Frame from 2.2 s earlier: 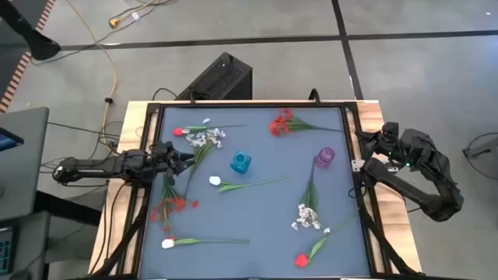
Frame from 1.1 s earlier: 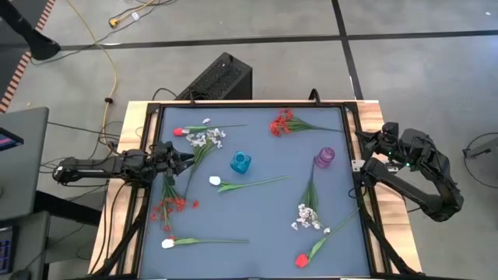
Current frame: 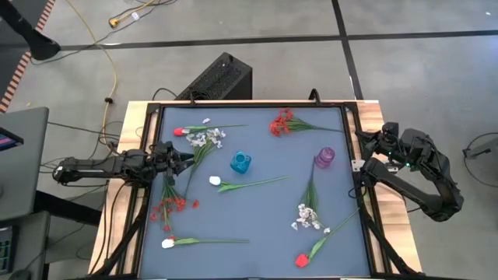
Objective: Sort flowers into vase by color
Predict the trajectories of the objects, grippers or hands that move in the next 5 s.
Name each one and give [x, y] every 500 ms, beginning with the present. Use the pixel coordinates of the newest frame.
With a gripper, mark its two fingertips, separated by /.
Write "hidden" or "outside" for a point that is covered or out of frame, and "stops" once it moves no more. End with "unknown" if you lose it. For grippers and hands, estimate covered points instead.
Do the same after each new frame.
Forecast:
white blossom bouquet: [309, 205] [309, 205] [309, 205] [309, 205] [309, 205] [309, 205] [309, 205] [309, 205] [308, 206] [307, 207] [299, 210]
robot's left gripper: [194, 157]/[195, 162] [195, 164]/[195, 166] [194, 153]/[193, 155] [204, 149]/[205, 154] [217, 146]/[218, 151] [214, 143]/[215, 149] [213, 151]/[214, 158] [211, 151]/[212, 158] [208, 143]/[211, 148] stops
robot's right gripper: [354, 132]/[355, 132] [354, 132]/[355, 132] [348, 119]/[349, 119] [317, 115]/[317, 115] [285, 140]/[285, 139] [253, 176]/[253, 175] [251, 219]/[250, 218] [287, 216]/[286, 214] [316, 199]/[307, 194] [315, 184]/[305, 180] [301, 192]/[297, 191]

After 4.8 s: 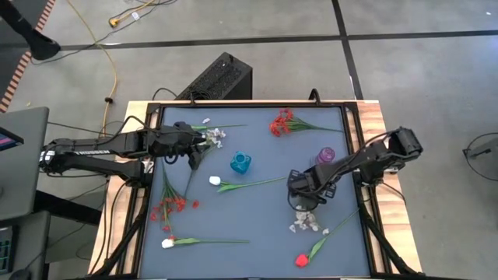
white blossom bouquet: [307, 208] [288, 213] [266, 185] [249, 148] [244, 138] [243, 139] [243, 140] [245, 143] [247, 146] stops
robot's left gripper: [207, 141]/[210, 146] [206, 144]/[209, 149] [206, 144]/[209, 149] [207, 147]/[209, 153] [205, 152]/[208, 158] [201, 155]/[205, 161] [201, 155]/[205, 160] [202, 158]/[205, 164] [201, 162]/[205, 167] [200, 169]/[202, 175] [199, 171]/[200, 177]
robot's right gripper: [309, 188]/[301, 185] [293, 192]/[293, 192] [271, 179]/[271, 179] [246, 149]/[246, 149] [236, 148]/[236, 148] [240, 149]/[240, 149] [243, 153]/[243, 149] [245, 157]/[247, 147] [253, 169]/[254, 157] [274, 186]/[274, 174] [285, 215]/[286, 202]

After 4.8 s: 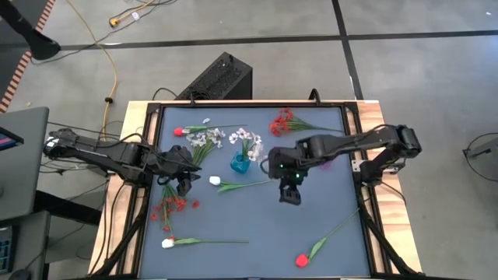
white tulip: [240, 184] [240, 184] [240, 184] [240, 184] [240, 184] [240, 186] [232, 190] [226, 190] [221, 190] stops
robot's left gripper: [198, 171]/[200, 177] [200, 171]/[201, 178] [207, 178]/[206, 186] [227, 186]/[226, 198] [238, 185]/[238, 196] [236, 188]/[236, 195] [223, 194]/[223, 194] [212, 186]/[213, 186] [220, 194]/[220, 194] stops
robot's right gripper: [280, 204]/[281, 191] [295, 232]/[295, 217] [297, 236]/[296, 219] [291, 231]/[290, 214] [290, 228]/[290, 211] [289, 226]/[289, 210] [287, 225]/[287, 208] [251, 207]/[248, 189] [246, 199]/[243, 183] [248, 201]/[246, 186] [248, 196]/[247, 193]

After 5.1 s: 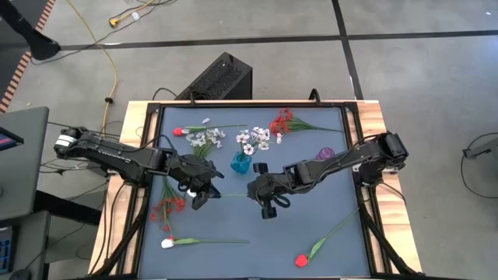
white tulip: [219, 194] [233, 205] [210, 189] [194, 164] [192, 140] [194, 138] [196, 138] [197, 138] [203, 138] [202, 128] [210, 131]
robot's left gripper: [220, 197]/[220, 197] [225, 187]/[224, 193] [216, 160]/[215, 168] [207, 153]/[202, 161] [205, 147]/[201, 157] [216, 149]/[213, 158] [218, 148]/[217, 153] [217, 149]/[217, 149] [219, 152]/[219, 152] [218, 136]/[218, 136] [227, 142]/[227, 142]
robot's right gripper: [248, 197]/[248, 196] [255, 209]/[255, 209] [249, 212]/[249, 212] [227, 175]/[227, 174] [223, 163]/[223, 162] [225, 157]/[226, 157] [226, 158]/[226, 157] [225, 162]/[226, 158] [235, 169]/[238, 155] [246, 172]/[248, 158] [249, 183]/[249, 169]

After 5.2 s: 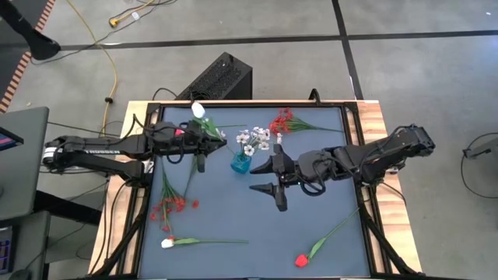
white tulip: [212, 131] [212, 129] [220, 135] [229, 141] [227, 144] [223, 148] [220, 153] stops
robot's left gripper: [227, 142]/[227, 142] [224, 138]/[225, 138] [234, 148]/[234, 148] [238, 155]/[238, 155] [227, 151]/[228, 158] [193, 163]/[193, 171] [183, 170]/[183, 178] [175, 143]/[181, 147] [188, 163]/[194, 166] [192, 167]/[198, 170] [193, 169]/[195, 170]

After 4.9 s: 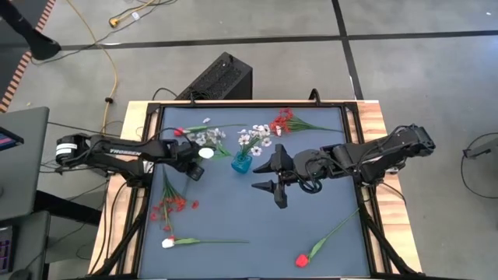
white blossom bouquet: [202, 149] [212, 142] [195, 99] [144, 80] [173, 91] [200, 122] [226, 153] [237, 156] [241, 154] [244, 153] [264, 166]
red tulip: [203, 128] [208, 129] [216, 135] stops
robot's left gripper: [192, 169]/[196, 172] [203, 160]/[203, 160] [196, 129]/[196, 129] [174, 113]/[174, 113] [200, 124]/[200, 124] [230, 170]/[230, 170] [234, 167]/[234, 167] [236, 164]/[236, 164] [237, 162]/[237, 162] [237, 165]/[237, 165] [224, 153]/[222, 163]
robot's right gripper: [252, 186]/[253, 172] [252, 185]/[253, 172] [252, 190]/[253, 177] [253, 193]/[254, 179] [254, 198]/[254, 183] [252, 202]/[251, 186] [245, 173]/[247, 155] [238, 168]/[239, 151] [231, 166]/[233, 150] [227, 164]/[227, 157] [239, 177]/[239, 174]

